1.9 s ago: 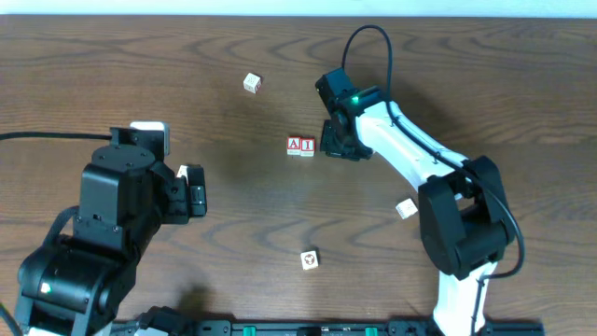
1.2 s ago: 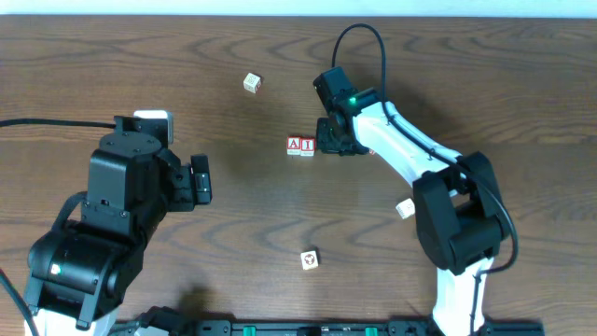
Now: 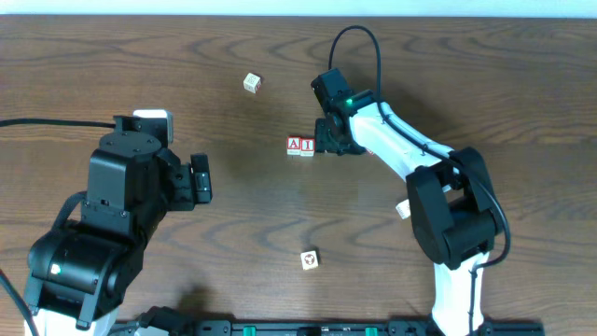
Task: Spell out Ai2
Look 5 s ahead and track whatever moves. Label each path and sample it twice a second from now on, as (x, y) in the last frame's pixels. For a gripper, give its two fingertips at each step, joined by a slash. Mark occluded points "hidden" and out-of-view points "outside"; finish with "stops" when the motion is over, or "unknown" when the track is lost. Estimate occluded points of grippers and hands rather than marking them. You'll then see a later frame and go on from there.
right gripper: (325, 142)/(342, 142) (343, 131)/(352, 131) (350, 131)/(355, 131) (348, 137)/(353, 137) (344, 138)/(349, 138) (340, 139)/(345, 139) (338, 139)/(342, 139) (335, 137)/(339, 137) stops

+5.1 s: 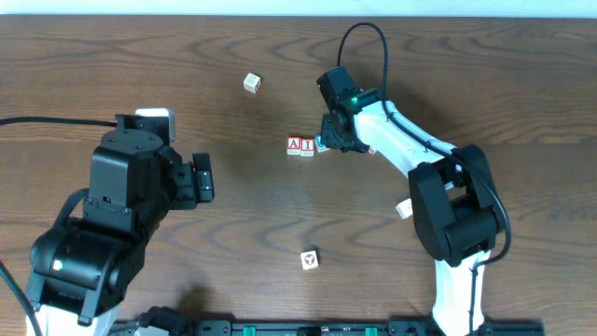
right gripper: (331, 140)/(336, 140) (330, 142)/(335, 142) (329, 142)/(334, 142) (330, 138)/(335, 138) (336, 128)/(340, 128) (330, 127)/(334, 127) (324, 126)/(329, 126) (322, 129)/(326, 129) (320, 133)/(324, 133) stops

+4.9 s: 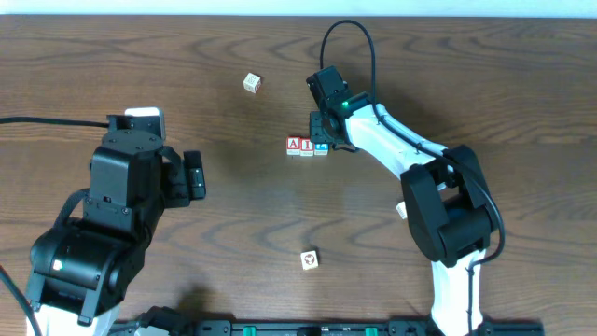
right gripper: (318, 137)/(323, 137) (319, 128)/(324, 128) (348, 118)/(353, 118) (343, 138)/(347, 138) (334, 147)/(338, 147) (329, 147)/(334, 147) (328, 147)/(333, 147) (327, 146)/(332, 146) (370, 131)/(405, 130) (417, 135)/(478, 133) (421, 186)/(482, 187)

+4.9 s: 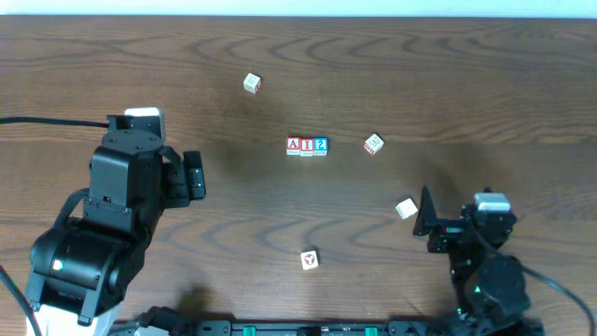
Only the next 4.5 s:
left gripper: (126, 171)/(197, 170) (126, 171)/(197, 170) (126, 171)/(197, 170) (123, 171)/(192, 169) (119, 172)/(180, 168) (145, 178)/(198, 178) (144, 181)/(198, 181) (143, 185)/(197, 183) stops
right gripper: (425, 185)/(488, 188) (401, 190)/(458, 186) (389, 198)/(443, 187) (380, 204)/(432, 188) (380, 204)/(431, 188) (382, 204)/(434, 188) (395, 200)/(448, 189) (407, 196)/(462, 190) (419, 193)/(476, 191) (429, 190)/(486, 191)

